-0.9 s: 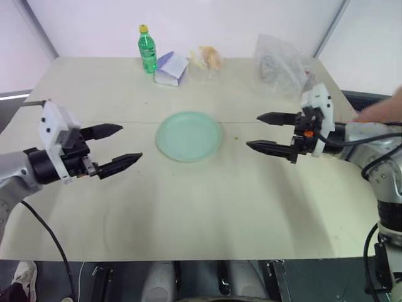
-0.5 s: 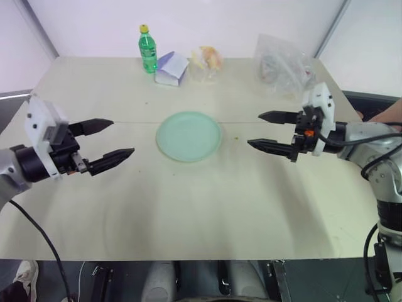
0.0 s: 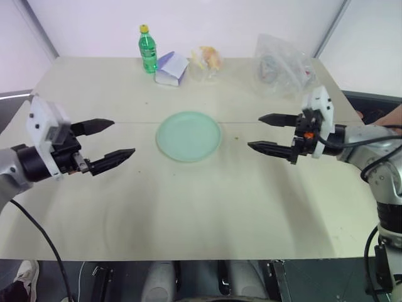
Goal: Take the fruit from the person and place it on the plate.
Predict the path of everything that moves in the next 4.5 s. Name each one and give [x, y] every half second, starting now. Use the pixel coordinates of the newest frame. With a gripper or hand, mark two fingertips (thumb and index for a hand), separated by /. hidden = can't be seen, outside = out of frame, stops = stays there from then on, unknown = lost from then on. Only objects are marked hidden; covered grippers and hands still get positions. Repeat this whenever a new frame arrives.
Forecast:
yellow banana: hidden [371, 128] [304, 83] [236, 39] [224, 30] [223, 32] [219, 41] [206, 81] [193, 102] [180, 122]
left gripper: [115, 122]/[136, 150] [117, 120]/[138, 148] [118, 114]/[140, 142] [118, 108]/[142, 135] [120, 108]/[144, 135] [122, 110]/[145, 138] [121, 112]/[145, 139] [113, 116]/[138, 139] [111, 123]/[136, 146] [109, 131]/[134, 153]
right gripper: [258, 119]/[247, 144] [258, 119]/[247, 143] [253, 89]/[237, 105] [247, 60]/[227, 67] [238, 49]/[219, 51] [227, 41]/[211, 43] [216, 47]/[203, 48] [202, 93]/[193, 97] [195, 108]/[185, 116] [189, 122]/[177, 135]
human hand: [376, 135]/[362, 129] [383, 128]/[350, 125] [313, 72]/[290, 72] [244, 16]/[231, 19] [232, 5]/[219, 10] [230, 7]/[217, 10] [253, 32]/[239, 34] [350, 134]/[329, 128] [355, 138]/[331, 127] [360, 142]/[333, 127]

